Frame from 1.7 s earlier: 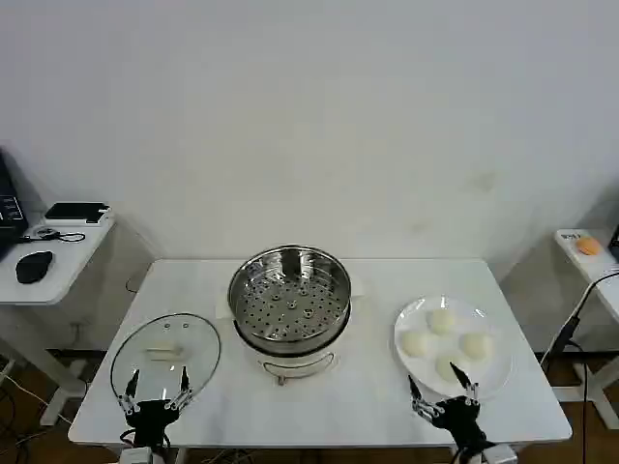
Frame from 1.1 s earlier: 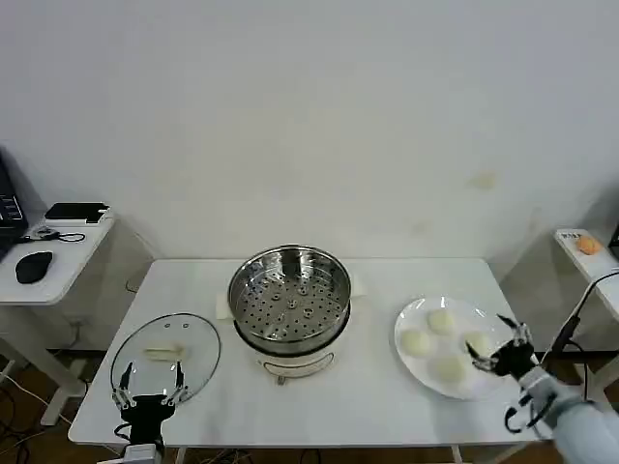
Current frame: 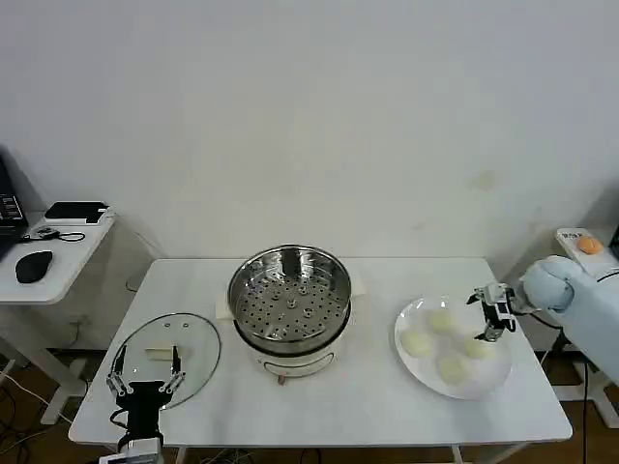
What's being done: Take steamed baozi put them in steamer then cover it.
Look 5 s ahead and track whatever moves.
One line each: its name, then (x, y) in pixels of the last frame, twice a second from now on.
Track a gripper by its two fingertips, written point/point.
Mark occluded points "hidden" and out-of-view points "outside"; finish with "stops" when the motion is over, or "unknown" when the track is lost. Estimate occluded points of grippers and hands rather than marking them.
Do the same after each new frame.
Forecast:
white baozi: (442, 321) (441, 321) (440, 320) (436, 318) (443, 306) (423, 251) (347, 231) (300, 253) (288, 268) (290, 271) (290, 272)
robot's left gripper: (131, 343)/(175, 343) (127, 344)/(171, 344) (128, 344)/(172, 344) (127, 345)/(171, 345) (127, 345)/(170, 345) (125, 342)/(168, 342) (114, 340)/(159, 340) (101, 346)/(148, 344) stops
robot's right gripper: (470, 340)/(464, 310) (453, 335)/(447, 308) (444, 336)/(438, 310) (439, 334)/(434, 313) (443, 324)/(437, 303) (421, 262)/(415, 239) (335, 243)/(325, 220) (300, 272)/(283, 254) (294, 283)/(274, 269) (300, 284)/(274, 270) (301, 278)/(274, 263)

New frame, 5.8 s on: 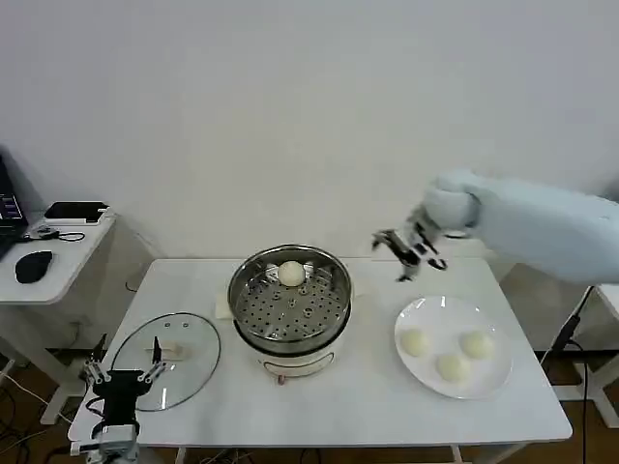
white baozi: (415, 342) (415, 342) (415, 342) (415, 342) (415, 342) (391, 306) (368, 270) (323, 255) (271, 279) (258, 292) (259, 296)
robot's right gripper: (398, 289)/(379, 263) (438, 341)/(423, 310) (431, 357)/(419, 328) (420, 362)/(410, 333) (417, 358)/(409, 335) (426, 335)/(419, 312) (395, 282)/(390, 257) (310, 270)/(306, 245) (266, 297)/(264, 273) (256, 309)/(255, 285) (254, 311)/(252, 281)

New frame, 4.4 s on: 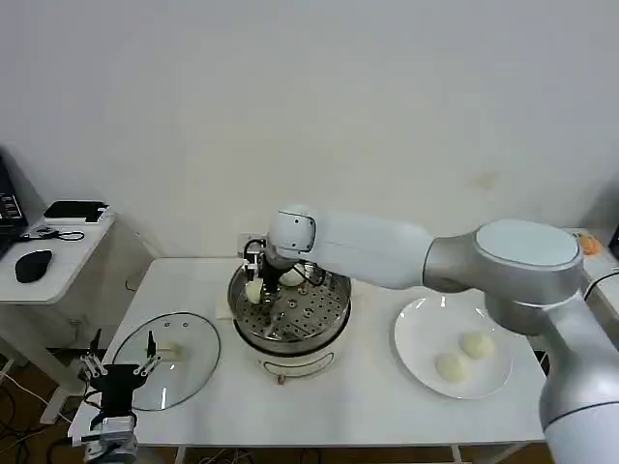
white baozi: (451, 367) (451, 367) (451, 367) (451, 367) (451, 367) (451, 367) (451, 366) (452, 365) (453, 363) (421, 309) (388, 254)
robot's left gripper: (107, 326)/(151, 327) (107, 328)/(151, 329) (109, 327)/(153, 329) (126, 328)/(168, 331) (113, 326)/(156, 328) (103, 320)/(145, 317) (102, 318)/(143, 315) (101, 319)/(143, 315) (104, 318)/(146, 315) (103, 314)/(144, 310) (96, 312)/(138, 308)
robot's right gripper: (256, 307)/(255, 283) (255, 313)/(254, 284) (281, 293)/(277, 263) (365, 288)/(358, 256) (448, 334)/(436, 301) (473, 376)/(459, 342) (465, 384)/(453, 352) (456, 384)/(446, 355) (453, 380)/(446, 356) (451, 338)/(445, 314) (400, 266)/(394, 241)

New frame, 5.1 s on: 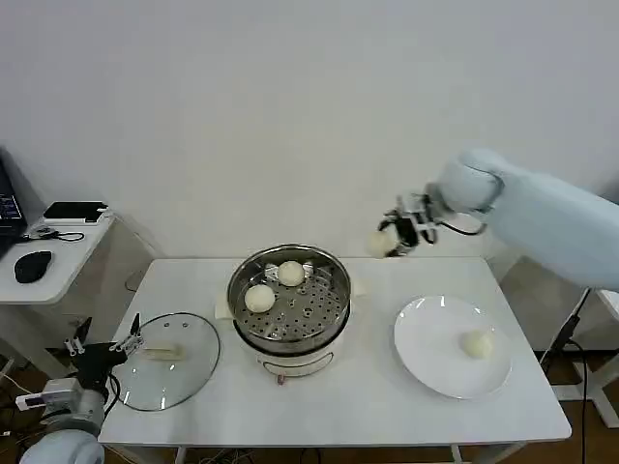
white baozi: (382, 244) (307, 269) (282, 306) (285, 319) stops
white baozi: (477, 344) (477, 344) (477, 344) (477, 344) (477, 344) (477, 344) (477, 344) (477, 344) (477, 344) (476, 341) (470, 323)
robot's left gripper: (95, 312)/(137, 309) (86, 316)/(128, 312) (81, 318)/(124, 313) (81, 319)/(124, 314) (82, 317)/(125, 312) (88, 310)/(131, 307) (108, 307)/(149, 305) stops
robot's right gripper: (383, 260)/(376, 235) (310, 285)/(296, 264) (292, 320)/(273, 302) (298, 336)/(271, 316) (296, 328)/(270, 306) (342, 288)/(325, 260) (447, 317)/(435, 287) (488, 355)/(478, 324) (489, 362)/(480, 333) (479, 361)/(472, 334) (478, 358)/(472, 336)

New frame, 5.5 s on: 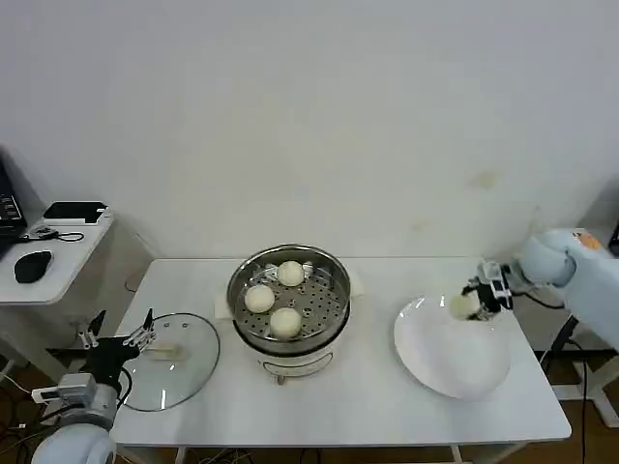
white baozi: (464, 305) (414, 300) (364, 295) (313, 290) (315, 295) stops
robot's left gripper: (107, 306)/(149, 304) (105, 305)/(147, 303) (102, 304)/(144, 302) (99, 304)/(141, 301) (98, 304)/(140, 301) (98, 305)/(140, 302) (98, 306)/(140, 303) (104, 313)/(145, 310) (105, 316)/(147, 322) (128, 326)/(148, 346) (150, 335)/(159, 356)
robot's right gripper: (465, 324)/(459, 301) (390, 273)/(387, 248) (318, 280)/(317, 255) (312, 304)/(313, 280) (314, 310)/(314, 287) (315, 310)/(316, 281) (316, 288)/(320, 257) (297, 253)/(315, 224) (387, 260)/(418, 248) (448, 322)/(484, 317) (458, 350)/(495, 347)

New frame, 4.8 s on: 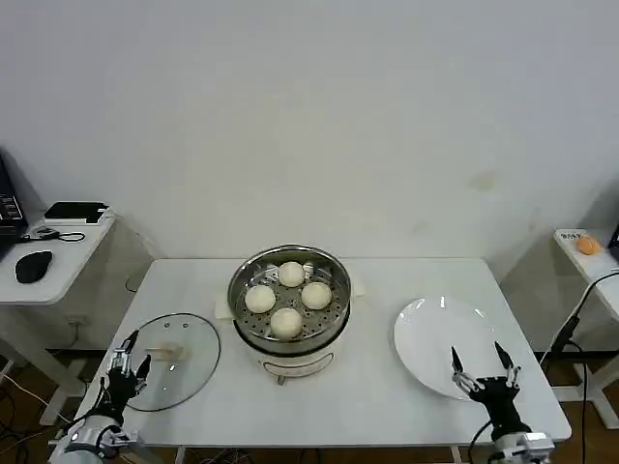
glass lid with cream handle: (165, 362) (165, 362) (162, 360) (159, 358) (145, 339) (138, 304) (174, 284) (223, 281) (256, 283) (276, 290) (287, 294)
robot's left gripper: (142, 334)/(154, 355) (155, 330)/(163, 352) (163, 333)/(163, 333) (160, 333)/(160, 333) (150, 320)/(150, 320) (120, 277)/(120, 277) (169, 250)/(169, 250) (217, 249)/(217, 249) (257, 251)/(257, 251) (280, 256)/(280, 256) (289, 263)/(289, 263)
robot's right gripper: (457, 341)/(494, 338) (459, 357)/(496, 355) (459, 363)/(496, 361) (457, 361)/(495, 359) (453, 361)/(490, 358) (446, 362)/(483, 359) (438, 366)/(474, 360) (428, 373)/(464, 366) (421, 376)/(456, 368) (417, 379)/(452, 371) (413, 380)/(448, 371)

